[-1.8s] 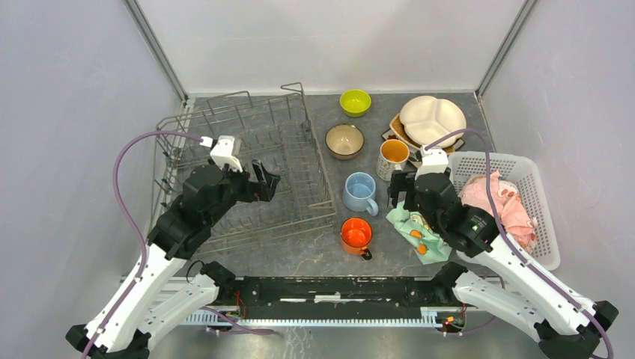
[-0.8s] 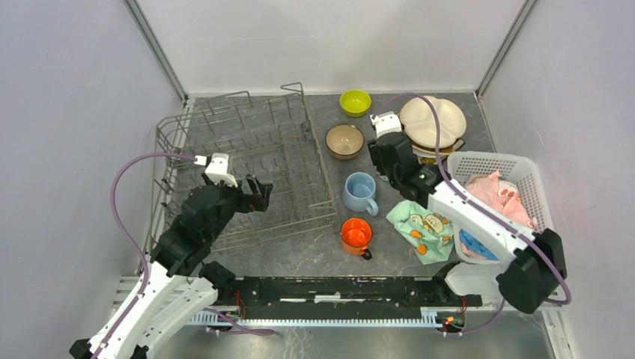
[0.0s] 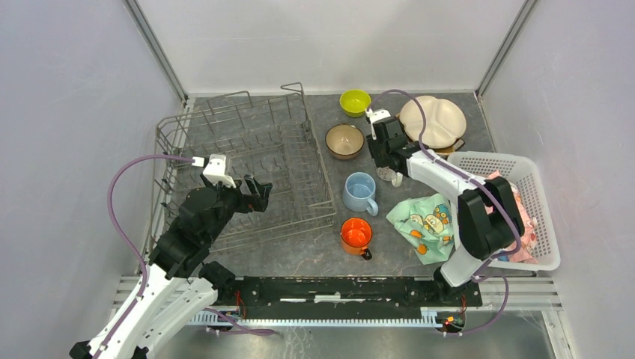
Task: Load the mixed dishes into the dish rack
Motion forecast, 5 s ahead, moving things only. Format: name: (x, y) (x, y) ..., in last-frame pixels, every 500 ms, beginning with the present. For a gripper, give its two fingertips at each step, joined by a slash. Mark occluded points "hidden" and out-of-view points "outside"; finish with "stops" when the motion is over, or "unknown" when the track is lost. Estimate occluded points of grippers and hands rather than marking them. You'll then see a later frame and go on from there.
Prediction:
white floral mug: (393, 161) (393, 161) (393, 161) (391, 161) (390, 159) (369, 126) (317, 143) (301, 140) (294, 135) (290, 141) (284, 140)
robot's left gripper: (242, 180)/(270, 183) (242, 180)/(270, 183) (243, 180)/(270, 183) (243, 180)/(270, 183) (243, 181)/(271, 183) (255, 164)/(279, 170) (280, 156)/(295, 165) (296, 158)/(305, 167) (308, 164)/(310, 166) (303, 169)/(304, 170) (296, 164)/(300, 165)
robot's right gripper: (378, 159)/(387, 155) (388, 140)/(400, 137) (403, 144)/(415, 142) (402, 154)/(407, 153) (402, 150)/(404, 149) (388, 119)/(390, 119) (334, 128)/(334, 127) (312, 128)/(312, 128) (303, 128)/(303, 128) (298, 134)/(298, 133) (293, 136)/(293, 136)

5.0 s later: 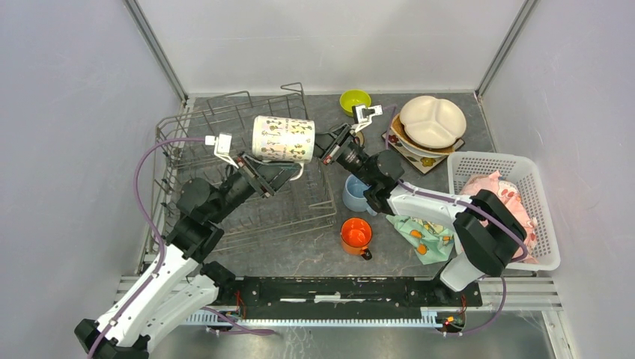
white floral mug: (284, 140) (287, 138) (282, 142) (267, 131) (254, 130) (249, 131) (238, 128) (231, 121) (242, 120) (254, 120) (260, 122)
robot's left gripper: (296, 162)/(300, 164) (300, 160)/(301, 161) (293, 164)/(296, 165) (274, 150)/(278, 151) (258, 150)/(263, 151) (247, 153)/(253, 154) (245, 152)/(251, 152) (228, 144)/(233, 143) (241, 142)/(246, 142) (249, 137)/(254, 136) (258, 141)/(263, 140)
robot's right gripper: (293, 136)/(293, 136) (293, 134)/(293, 134) (290, 139)/(292, 139) (300, 138)/(306, 137) (307, 142)/(317, 140) (323, 160)/(339, 153) (348, 187)/(366, 174) (361, 191)/(381, 176) (361, 191)/(381, 178) (357, 188)/(378, 176) (355, 187)/(376, 175)

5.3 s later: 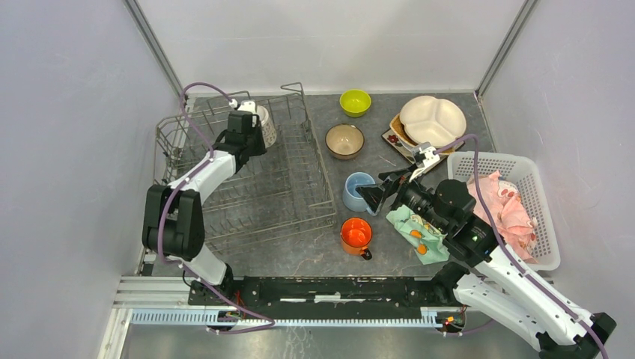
light blue mug: (360, 192) (360, 192) (360, 192) (360, 192) (360, 192) (360, 192) (360, 192) (360, 192) (360, 192) (362, 185) (362, 164)
robot's left gripper: (259, 145)/(263, 144) (262, 147)/(267, 147) (261, 149)/(266, 149) (261, 140)/(270, 139) (245, 126)/(269, 123) (240, 162)/(266, 161) (245, 174)/(272, 177) (227, 174)/(256, 173) (217, 174)/(247, 170) (218, 174)/(247, 170) (232, 163)/(260, 162)
robot's right gripper: (357, 186)/(378, 174) (358, 187)/(380, 175) (360, 186)/(382, 175) (363, 186)/(385, 175) (365, 185)/(390, 179) (367, 168)/(397, 165) (368, 182)/(387, 175) (364, 183)/(379, 175) (364, 185)/(374, 179) (375, 180)/(375, 180) (379, 154)/(380, 154)

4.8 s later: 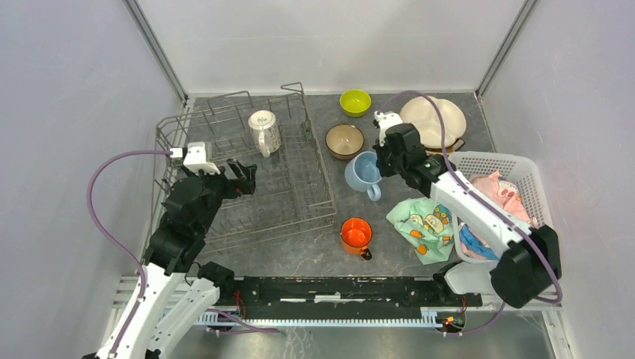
light blue mug: (364, 174) (352, 147) (315, 145) (294, 140) (289, 137) (287, 139) (278, 134) (266, 126) (232, 124) (213, 123) (213, 127)
robot's left gripper: (226, 167)/(254, 164) (257, 161)/(280, 164) (282, 157)/(294, 163) (293, 160)/(296, 164) (297, 162)/(297, 163) (295, 163)/(295, 163) (291, 162)/(293, 162) (272, 148)/(275, 148) (235, 147)/(239, 146) (214, 147)/(219, 146) (216, 149)/(220, 148)
robot's right gripper: (380, 162)/(381, 162) (370, 138)/(370, 138) (324, 138)/(324, 138) (300, 133)/(300, 133) (294, 133)/(294, 133) (292, 135)/(293, 135) (297, 143)/(301, 140) (304, 145)/(311, 138) (322, 167)/(334, 153) (335, 173)/(352, 158) (335, 175)/(354, 160)

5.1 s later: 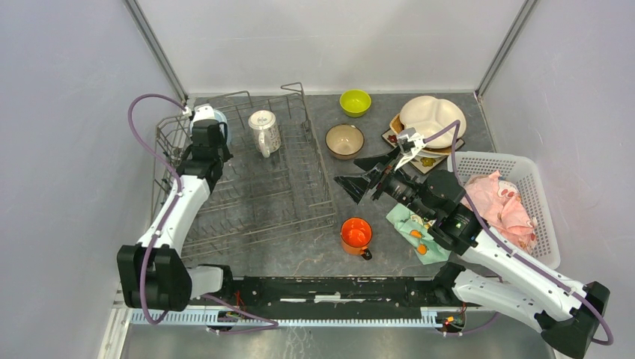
light blue mug: (212, 128) (221, 137) (225, 141) stops
orange mug: (356, 237) (356, 237) (356, 237) (356, 237) (356, 237) (356, 237) (356, 237) (356, 236) (361, 222) (367, 204) (362, 166)
robot's left gripper: (215, 149)/(220, 148) (223, 155)/(227, 153) (227, 160)/(231, 159) (225, 150)/(233, 148) (217, 134)/(229, 129) (221, 142)/(236, 135) (227, 156)/(251, 147) (235, 172)/(259, 164) (235, 171)/(259, 164) (238, 165)/(262, 158) (256, 151)/(275, 148)
robot's right gripper: (335, 175)/(354, 160) (335, 175)/(354, 160) (336, 175)/(355, 160) (337, 174)/(358, 160) (338, 175)/(360, 163) (346, 185)/(371, 177) (357, 213)/(371, 206) (359, 223)/(371, 216) (369, 220)/(369, 220) (381, 197)/(381, 197) (380, 157)/(380, 157)

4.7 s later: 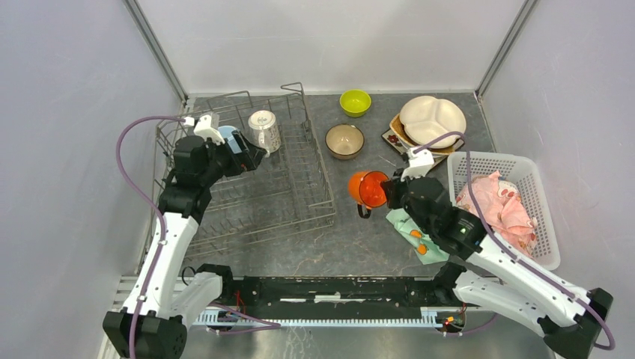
orange mug: (369, 190) (354, 160) (328, 149) (302, 138) (287, 132) (286, 131) (280, 125) (247, 123) (222, 122) (190, 125) (185, 130)
robot's left gripper: (241, 156)/(264, 151) (267, 147)/(280, 146) (286, 148)/(287, 151) (304, 159)/(298, 163) (302, 159)/(299, 160) (301, 160)/(300, 160) (293, 148)/(294, 148) (257, 145)/(259, 144) (226, 145)/(229, 144) (197, 150)/(199, 149) (180, 151)/(183, 150)
robot's right gripper: (384, 182)/(384, 182) (369, 145)/(369, 145) (330, 121)/(331, 121) (303, 116)/(304, 116) (298, 120)/(298, 120) (299, 127)/(301, 124) (306, 139)/(318, 128) (338, 158)/(356, 141) (362, 172)/(385, 154) (374, 177)/(398, 158) (377, 178)/(402, 161)

